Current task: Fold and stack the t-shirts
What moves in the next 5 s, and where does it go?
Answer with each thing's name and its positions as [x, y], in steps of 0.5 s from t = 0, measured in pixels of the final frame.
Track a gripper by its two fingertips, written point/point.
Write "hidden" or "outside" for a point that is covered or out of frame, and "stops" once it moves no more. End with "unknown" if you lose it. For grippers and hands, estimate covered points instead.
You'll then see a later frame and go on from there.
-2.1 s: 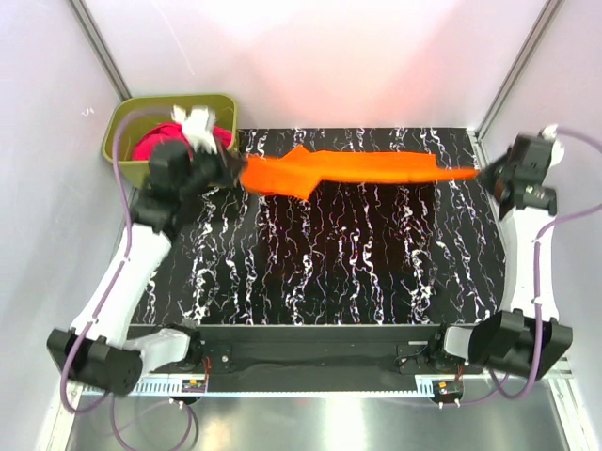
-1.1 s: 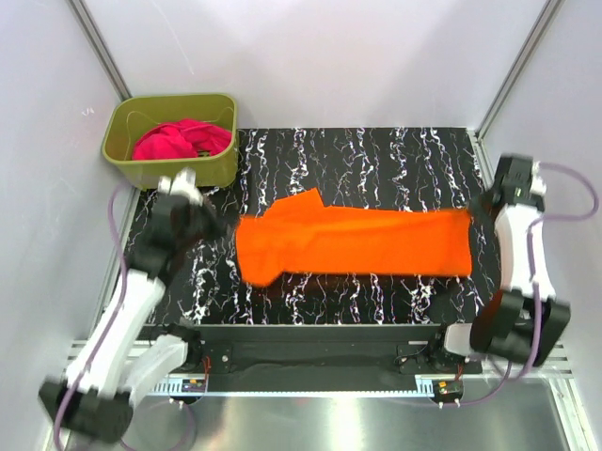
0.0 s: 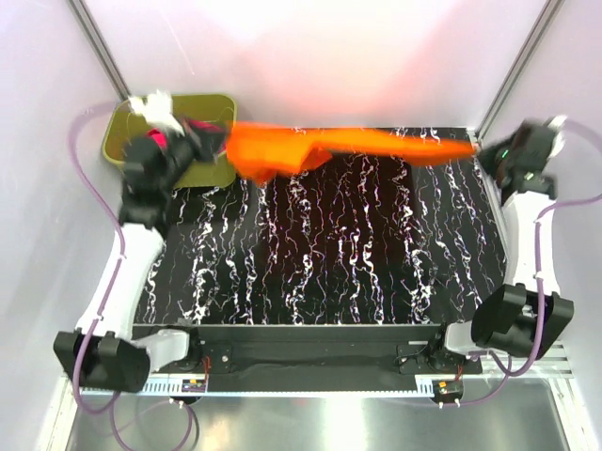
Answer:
orange t-shirt: [337, 148] [339, 218] [341, 224] stops
robot's left gripper: [228, 129]/[228, 129] [235, 246]/[235, 246] [239, 272]/[239, 272] [243, 243]/[243, 243] [246, 237]/[246, 237] [247, 240]/[247, 240] [248, 236]/[248, 236] [239, 235]/[248, 228] [230, 265]/[243, 257] [239, 275]/[250, 266] [242, 276]/[248, 270]
robot's right gripper: [476, 156]/[476, 156] [453, 250]/[453, 250] [457, 266]/[457, 266] [453, 259]/[453, 259] [450, 260]/[450, 260] [449, 256]/[449, 256] [450, 255]/[450, 255] [449, 240]/[458, 250] [442, 257]/[458, 275] [440, 265]/[450, 279] [441, 267]/[449, 278]

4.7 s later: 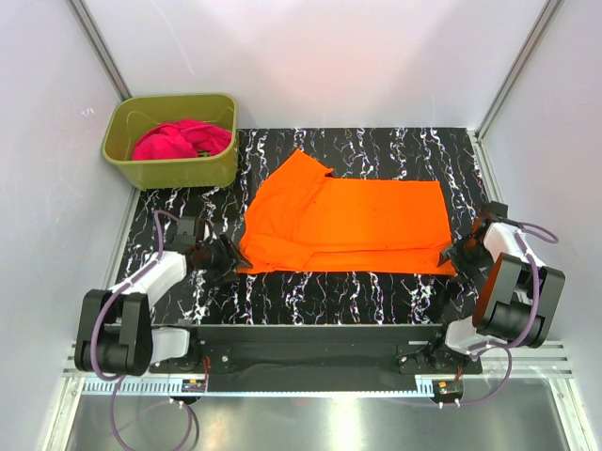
robot's left gripper: [239, 276]/[251, 266] [244, 273]/[244, 273] [231, 267]/[236, 263] [223, 253]/[239, 246] [250, 256]/[264, 251] [251, 260]/[265, 254] [253, 260]/[261, 257] [252, 253]/[264, 249] [258, 245]/[258, 245] [265, 213]/[269, 211] [246, 240]/[258, 237]
robot's right gripper: [441, 267]/[451, 280] [444, 275]/[444, 275] [448, 279]/[448, 279] [449, 240]/[466, 260] [432, 245]/[444, 260] [406, 242]/[421, 257] [341, 238]/[358, 249] [326, 239]/[344, 249] [319, 245]/[336, 255] [317, 241]/[334, 251] [303, 247]/[315, 250]

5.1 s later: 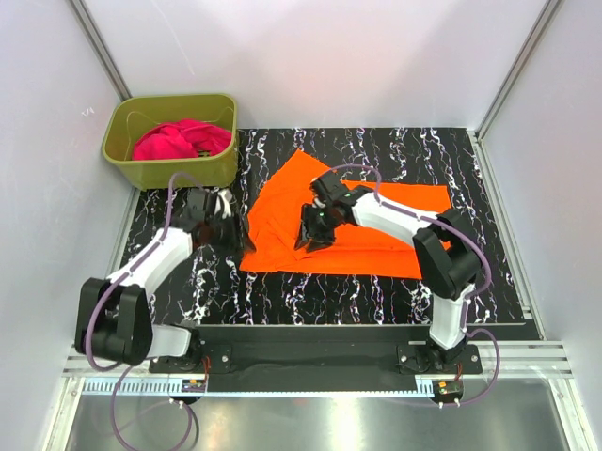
robot's left gripper: [243, 252]/[255, 248] [229, 266]/[239, 260] [224, 270]/[238, 259] [233, 274]/[247, 261] [242, 258]/[242, 258] [233, 253]/[233, 253] [217, 262]/[231, 251] [255, 260]/[264, 254] [241, 259]/[256, 250] [251, 253]/[261, 248] [249, 255]/[259, 249]
robot's right gripper: [297, 248]/[307, 250] [296, 256]/[296, 256] [325, 220]/[328, 220] [362, 233]/[380, 236] [411, 254]/[418, 259] [432, 270]/[433, 272] [436, 269]/[440, 273] [437, 265]/[446, 274] [446, 262]/[457, 271] [315, 225]/[325, 227] [294, 244]/[307, 246]

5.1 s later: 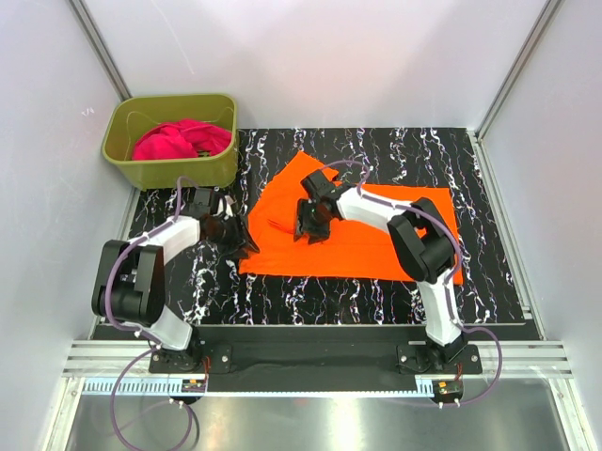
robot's left gripper: [248, 256]/[258, 250] [248, 239]/[261, 234] [264, 254]/[277, 249] [236, 259]/[250, 255] [243, 252]/[259, 248] [234, 257]/[255, 252] [254, 181]/[271, 179] [256, 173]/[267, 173] [263, 181]/[276, 182] stops
robot's right gripper: [297, 239]/[310, 241] [333, 194]/[357, 199] [380, 232]/[403, 242] [399, 256]/[416, 269] [410, 255]/[428, 269] [422, 257]/[442, 273] [419, 203]/[435, 225] [419, 192]/[429, 213] [419, 190]/[431, 210] [423, 192]/[434, 208] [435, 186]/[444, 196]

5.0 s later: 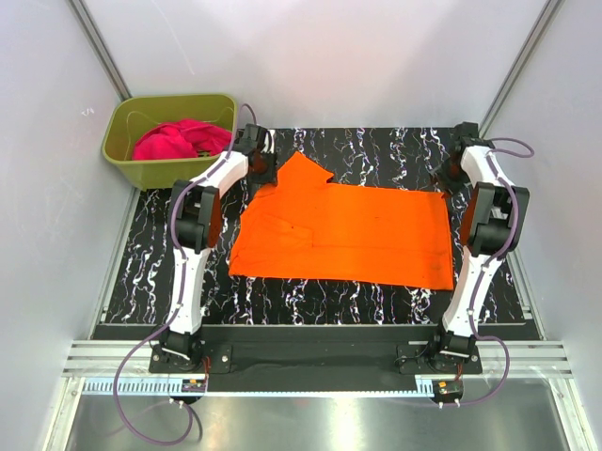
orange t-shirt: [340, 229] [340, 229] [340, 229] [338, 228] [338, 229] [338, 234] [338, 241] stops
robot's left gripper: [266, 183]/[276, 183] [271, 183]/[274, 183] [272, 183]/[272, 183] [271, 171]/[271, 171] [266, 173]/[266, 173] [259, 182]/[259, 182] [259, 204]/[259, 204] [256, 214]/[256, 214] [241, 221]/[261, 221] [262, 180]/[282, 182] [264, 192]/[280, 194]
robot's right gripper: [434, 186]/[443, 197] [435, 189]/[444, 197] [439, 194]/[439, 194] [440, 194]/[440, 194] [443, 197]/[443, 197] [444, 209]/[444, 209] [444, 223]/[444, 223] [444, 235]/[444, 235] [439, 231]/[453, 242] [384, 191]/[404, 203] [321, 195]/[333, 203]

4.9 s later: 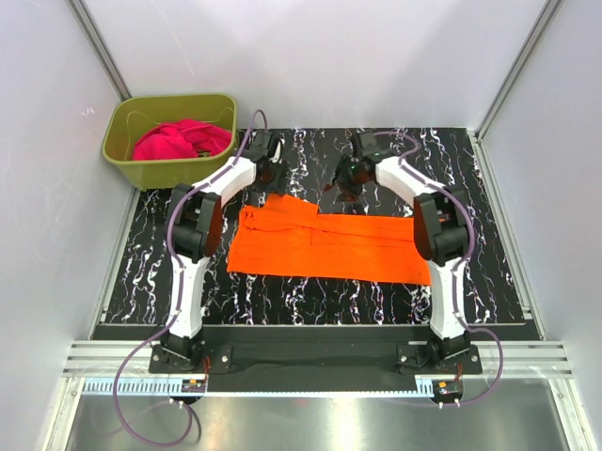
orange t-shirt: [338, 244] [338, 244] [338, 244] [338, 245] [338, 247] [338, 247] [338, 247] [339, 246] [351, 242] stops
robot's left gripper: [263, 192]/[281, 194] [272, 193]/[274, 193] [274, 193]/[274, 193] [267, 215]/[267, 215] [261, 235]/[261, 235] [252, 257]/[265, 256] [258, 220]/[272, 220] [253, 223]/[263, 222] [253, 214]/[265, 212] [265, 185]/[273, 183] [265, 204]/[271, 203]
robot's right gripper: [325, 191]/[337, 199] [313, 204]/[320, 209] [311, 201]/[311, 201] [314, 221]/[314, 221] [310, 240]/[310, 240] [311, 248]/[318, 253] [378, 209]/[393, 221] [422, 225]/[425, 228] [440, 224]/[446, 229] [441, 210]/[451, 218] [444, 222]/[453, 230]

